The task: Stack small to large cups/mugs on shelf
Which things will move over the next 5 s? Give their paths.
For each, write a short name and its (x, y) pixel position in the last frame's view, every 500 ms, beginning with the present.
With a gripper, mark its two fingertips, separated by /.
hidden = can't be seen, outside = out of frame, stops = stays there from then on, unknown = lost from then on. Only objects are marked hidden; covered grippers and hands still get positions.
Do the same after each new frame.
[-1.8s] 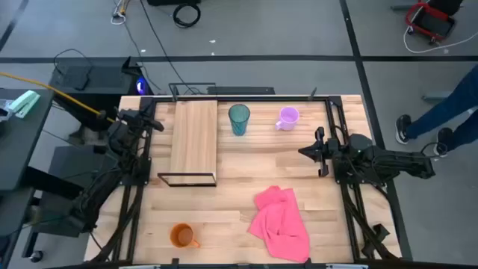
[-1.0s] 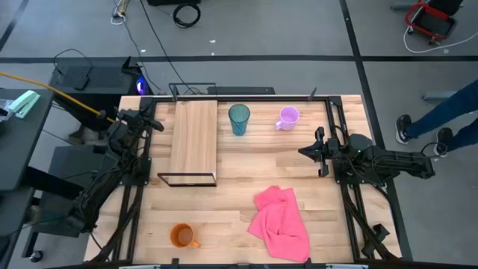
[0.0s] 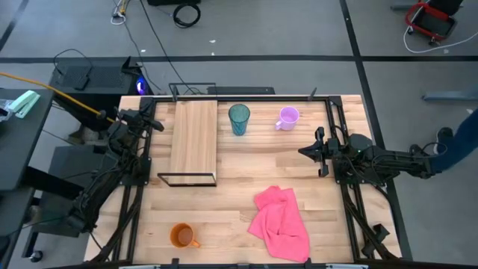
robot's left gripper: (153, 103)/(154, 104) (153, 103)/(154, 104) (159, 106)/(159, 106) (167, 113)/(167, 113) (151, 109)/(150, 110) (138, 104)/(138, 104) (128, 104)/(128, 105) (157, 104)/(157, 104) (161, 107)/(161, 108) stops
robot's right gripper: (298, 150)/(298, 150) (298, 150)/(298, 150) (298, 150)/(298, 150) (299, 149)/(299, 149) (322, 130)/(322, 129) (331, 113)/(331, 112) (319, 112)/(319, 112) (292, 133)/(295, 132) (294, 122)/(297, 122) (299, 116)/(302, 116) (296, 115)/(299, 115)

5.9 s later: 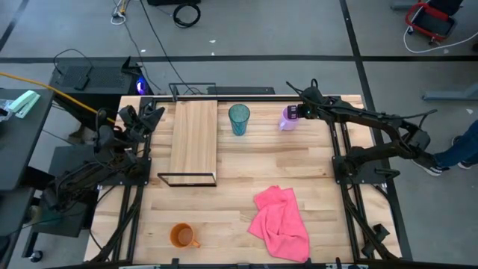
purple mug: (289, 119) (288, 119) (288, 119) (287, 120) (287, 120) (287, 121) (286, 121) (278, 127) (265, 138) (246, 159) (239, 161)
robot's left gripper: (164, 108)/(163, 109) (165, 108)/(165, 109) (165, 108)/(165, 109) (165, 108)/(165, 109) (167, 109)/(166, 109) (167, 109)/(167, 109) (167, 109)/(167, 109) (167, 109)/(167, 109) (167, 109)/(167, 109) (169, 110)/(169, 110) (173, 112)/(172, 113)
robot's right gripper: (297, 110)/(299, 110) (296, 110)/(299, 109) (295, 110)/(299, 110) (296, 112)/(299, 111) (295, 115)/(299, 114) (295, 118)/(297, 117) (293, 117)/(294, 117) (290, 105)/(290, 105) (266, 127)/(266, 127) (244, 150)/(244, 150) (233, 152)/(233, 152)

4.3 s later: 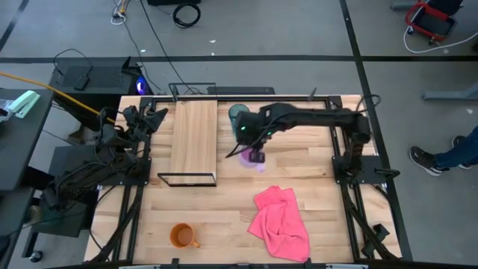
purple mug: (251, 158) (240, 161) (237, 160) (237, 160) (240, 162) (245, 162) (244, 165) (243, 167) (239, 164) (236, 160) (235, 160)
robot's left gripper: (167, 109)/(167, 109) (172, 112)/(172, 112) (178, 117)/(177, 118) (188, 128)/(188, 129) (192, 134)/(191, 134) (192, 135)/(192, 136) (192, 135)/(192, 136) (192, 135)/(192, 136) (193, 140)/(192, 142) (196, 141)/(195, 143) (205, 147)/(205, 149)
robot's right gripper: (248, 145)/(248, 145) (236, 153)/(236, 152) (232, 151)/(232, 151) (233, 151)/(233, 151) (235, 153)/(235, 153) (236, 155)/(236, 155) (237, 160)/(236, 158) (236, 160)/(235, 158) (232, 159)/(231, 155) (229, 147)/(228, 143) (251, 144)/(252, 141)

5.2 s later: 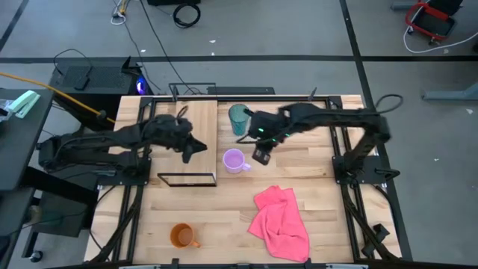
purple mug: (235, 161) (235, 161) (235, 161) (235, 161) (233, 161) (232, 162) (233, 160) (224, 142) (206, 114) (195, 107) (195, 112)
robot's left gripper: (207, 146)/(208, 147) (218, 145)/(219, 147) (227, 151)/(228, 154) (225, 152)/(228, 154) (225, 152)/(227, 154) (228, 152)/(228, 152) (228, 152)/(228, 153) (221, 137)/(221, 137) (189, 104)/(189, 104) (185, 99)/(185, 99) (186, 105)/(187, 105)
robot's right gripper: (257, 148)/(258, 146) (275, 166)/(277, 164) (280, 171)/(281, 168) (279, 169)/(280, 167) stops

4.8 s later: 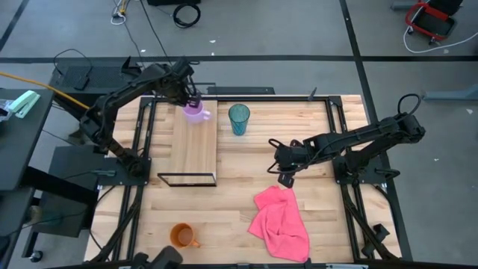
robot's left gripper: (185, 105)/(186, 105) (186, 106)/(186, 106) (186, 106)/(186, 106) (185, 106)/(188, 106) (183, 101)/(185, 101) (192, 123)/(194, 123) (176, 179)/(176, 180) (158, 196)/(159, 197) (174, 226)/(175, 228) (175, 225)/(177, 226) (173, 222)/(177, 225)
robot's right gripper: (278, 170)/(279, 167) (276, 169)/(277, 167) (276, 169)/(277, 167) (276, 169)/(277, 167) (276, 169)/(277, 167) (276, 169)/(277, 166) (276, 169)/(277, 167) (276, 169)/(277, 167) (283, 176)/(285, 173) (284, 181)/(285, 178) (283, 181)/(284, 178)

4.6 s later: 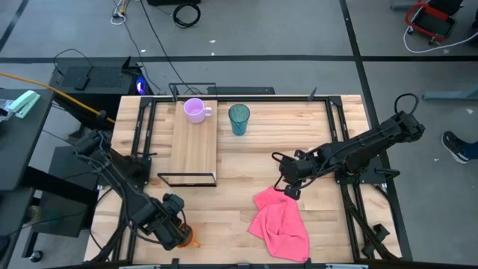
orange mug: (184, 236) (184, 236) (184, 235) (184, 236) (186, 236) (190, 239) (200, 235) (201, 180) (202, 131) (194, 134) (191, 132)
robot's left gripper: (175, 224)/(177, 226) (173, 222)/(177, 225) (175, 223)/(178, 226) (178, 227)/(181, 230) (178, 229)/(180, 230) (182, 235)/(183, 235) (196, 232)/(196, 233) (184, 168)/(185, 168) (190, 122)/(191, 122) (183, 128)/(184, 128) (181, 126)/(182, 126)

